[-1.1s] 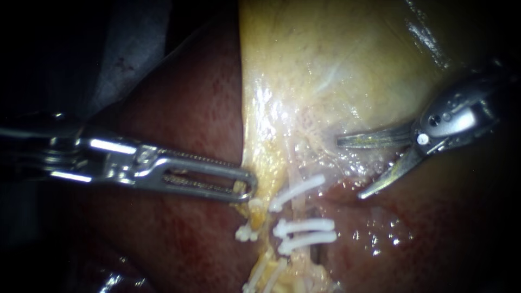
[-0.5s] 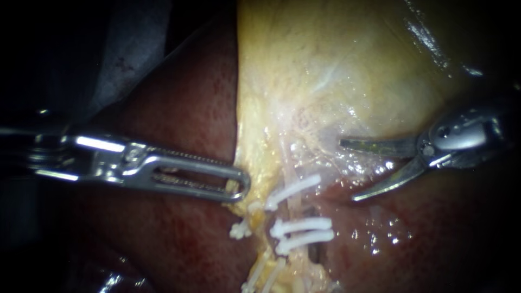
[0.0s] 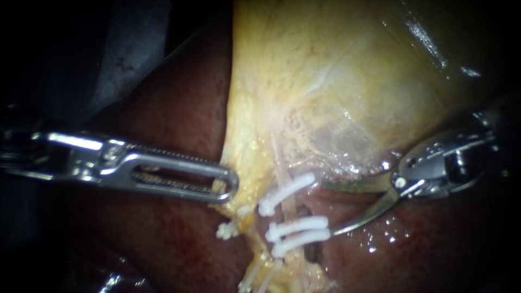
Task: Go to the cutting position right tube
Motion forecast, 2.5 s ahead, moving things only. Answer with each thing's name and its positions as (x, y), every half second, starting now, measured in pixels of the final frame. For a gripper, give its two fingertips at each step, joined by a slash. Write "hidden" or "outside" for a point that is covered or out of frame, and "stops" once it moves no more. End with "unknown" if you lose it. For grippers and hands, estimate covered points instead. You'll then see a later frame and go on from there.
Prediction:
right gripper: (320, 185)/(326, 236) (301, 196)/(303, 245) (288, 208)/(287, 245) (285, 204)/(275, 232) (283, 204)/(271, 230) (278, 209)/(265, 228)

